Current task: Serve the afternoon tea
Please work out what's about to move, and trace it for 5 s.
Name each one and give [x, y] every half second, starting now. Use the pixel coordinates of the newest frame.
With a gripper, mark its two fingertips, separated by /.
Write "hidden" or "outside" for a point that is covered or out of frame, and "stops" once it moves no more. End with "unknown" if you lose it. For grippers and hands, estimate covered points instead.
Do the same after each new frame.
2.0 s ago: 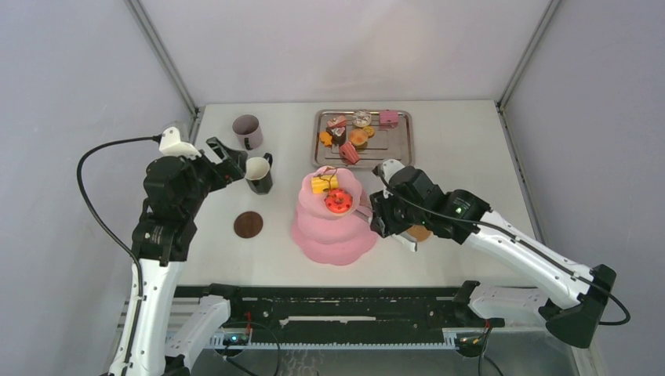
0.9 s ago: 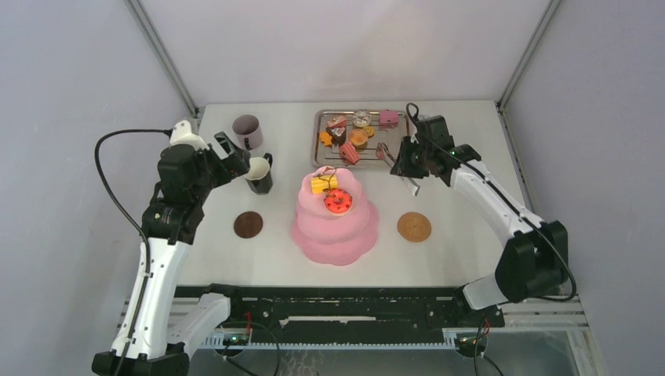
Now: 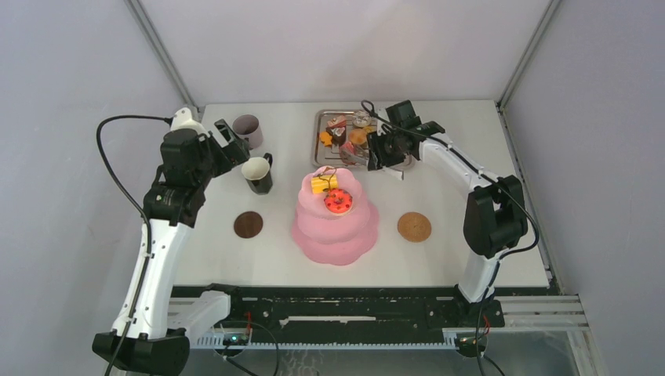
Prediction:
metal serving tongs: [375, 163] [375, 169] [372, 166] [394, 164] [407, 161] [405, 162] [403, 165] [412, 164] [417, 216] [408, 246] [377, 248]
pink striped cake slice: [349, 153] [349, 152] [347, 149] [367, 145] [389, 143] [393, 145] [391, 147] [393, 122] [384, 178] [365, 217] [336, 223]
robot's right gripper: [370, 167]/[381, 164] [371, 174]/[383, 169] [372, 169]/[378, 167] [389, 169]/[396, 167] [408, 160]/[415, 160] [399, 167]/[412, 166] [400, 170]/[406, 170] [410, 160]/[417, 159] [411, 222]/[417, 220] [405, 252]/[411, 249] [376, 255]/[381, 251]

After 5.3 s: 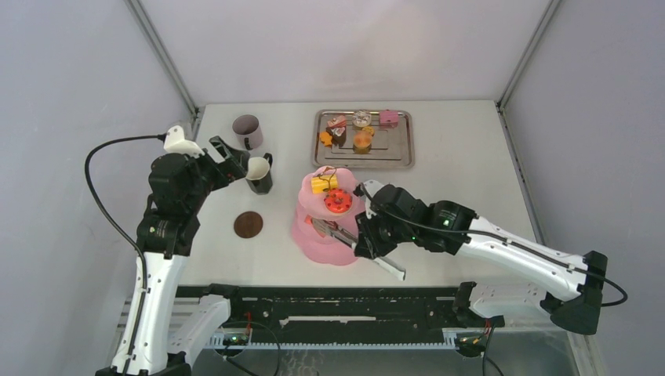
metal serving tongs: [357, 248] [351, 245] [349, 244] [368, 249] [398, 232] [423, 195] [398, 162] [387, 150] [384, 151] [390, 152] [406, 168]
orange round pastry: [362, 142] [362, 142] [362, 142] [362, 142] [362, 142] [362, 142] [362, 142] [362, 142] [361, 142] [368, 135] [379, 138]
robot's right gripper: [358, 252]/[363, 248] [346, 245]/[357, 239] [344, 247]/[357, 240] [356, 260]/[368, 252] [401, 251]/[405, 249] [420, 191]/[428, 192] [387, 151]/[399, 153] [383, 150]/[394, 155] [378, 153]/[389, 158] [384, 151]/[386, 153] [411, 171]/[414, 172]

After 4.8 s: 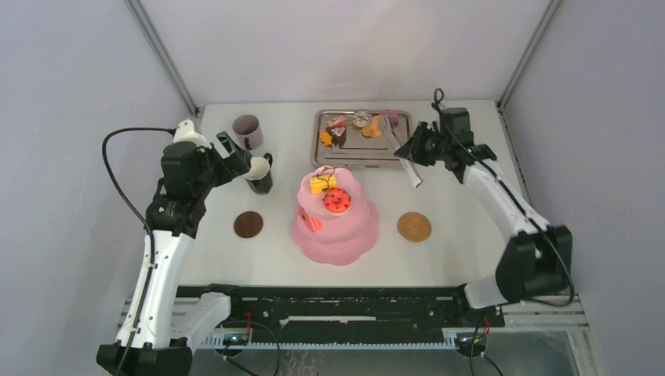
metal serving tongs: [400, 152] [417, 195] [407, 230] [392, 239] [394, 236] [412, 211] [420, 167] [411, 143] [403, 127] stops
orange round pastry: [377, 127] [382, 159] [362, 205] [344, 222] stops
robot's right gripper: [399, 154]/[402, 155] [417, 198]/[420, 199] [405, 235]/[407, 235] [389, 244]/[391, 245] [387, 239]/[395, 240] [404, 219]/[413, 220] [414, 170]/[426, 172] [400, 140]/[412, 142] [402, 127]/[413, 130] stops

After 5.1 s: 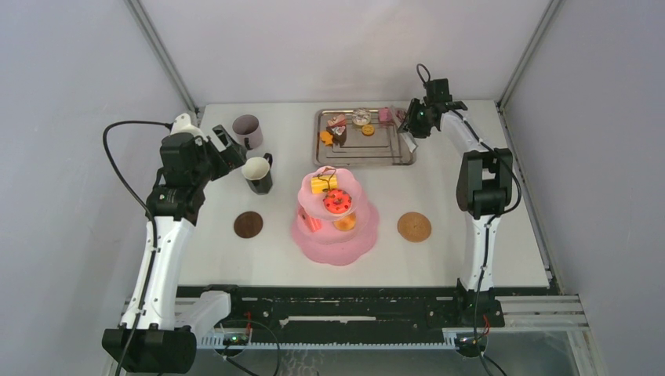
metal serving tongs: [404, 129] [411, 135] [417, 136] [419, 131] [417, 131] [415, 142] [420, 155] [414, 155] [410, 152] [406, 147] [408, 157]
pink square cake: [387, 116] [390, 122] [391, 127] stops
robot's right gripper: [401, 131]/[409, 134] [406, 137]/[412, 139] [412, 141]/[418, 143] [416, 138]/[421, 140] [410, 132]/[415, 133] [412, 147]/[416, 149] [416, 159]/[422, 160] [407, 167]/[417, 167] [402, 160]/[414, 159] [400, 152]/[411, 151] [406, 154]/[413, 153]

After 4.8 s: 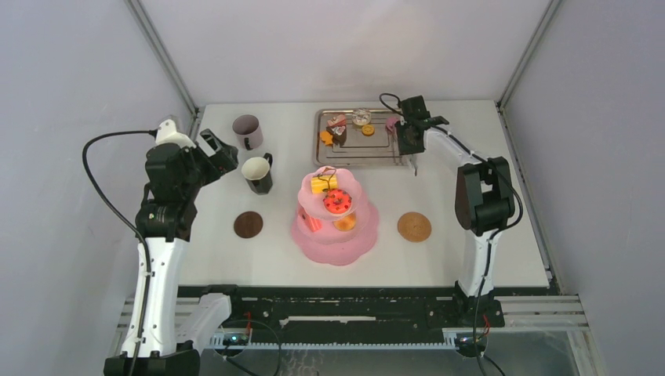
metal serving tongs: [406, 148] [411, 173] [417, 207] [418, 237] [392, 235] [379, 234] [379, 233] [391, 233] [410, 199] [399, 143] [389, 123]
pink square cake: [393, 124] [390, 138] [386, 165] [385, 200] [368, 209] hidden hidden hidden hidden hidden hidden
robot's right gripper: [403, 152]/[409, 151] [408, 161]/[415, 160] [412, 212]/[419, 211] [416, 244]/[423, 243] [383, 239]/[389, 237] [364, 237]/[370, 235] [364, 236]/[375, 232] [386, 241]/[393, 238] [412, 211]/[419, 211] [394, 139]/[399, 139] [383, 117]/[392, 120]

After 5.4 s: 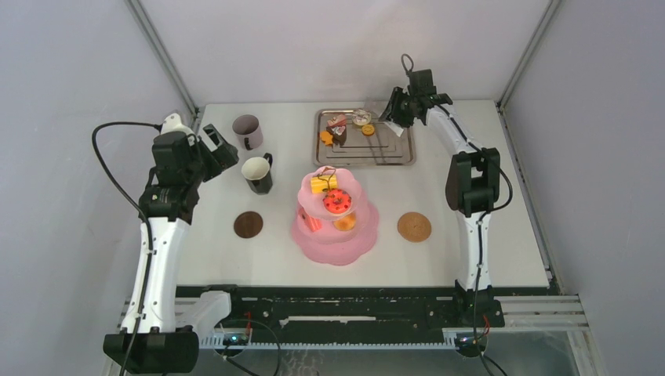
metal serving tongs: [386, 119] [381, 123] [384, 126] [395, 133] [412, 157] [419, 205] [403, 232] [397, 232] [397, 228] [392, 199] [388, 167]
white sprinkled donut: [362, 116] [357, 118] [357, 120] [366, 124] [382, 140] [388, 182] [371, 216] [367, 221] stops
robot's left gripper: [208, 164]/[234, 149] [208, 164]/[234, 149] [208, 164]/[234, 149] [204, 163]/[231, 148] [205, 163]/[231, 150] [207, 168]/[234, 157] [208, 173]/[234, 161] [209, 173]/[235, 161] [215, 169]/[241, 158] [218, 168]/[244, 157] [227, 169]/[252, 158]
robot's right gripper: [382, 119]/[391, 122] [379, 124]/[388, 128] [380, 129]/[386, 132] [388, 129]/[394, 132] [408, 151]/[415, 154] [414, 213]/[421, 215] [395, 237]/[402, 237] [390, 237]/[399, 237] [389, 231]/[399, 230] [400, 212]/[410, 214] [373, 157]/[384, 159]

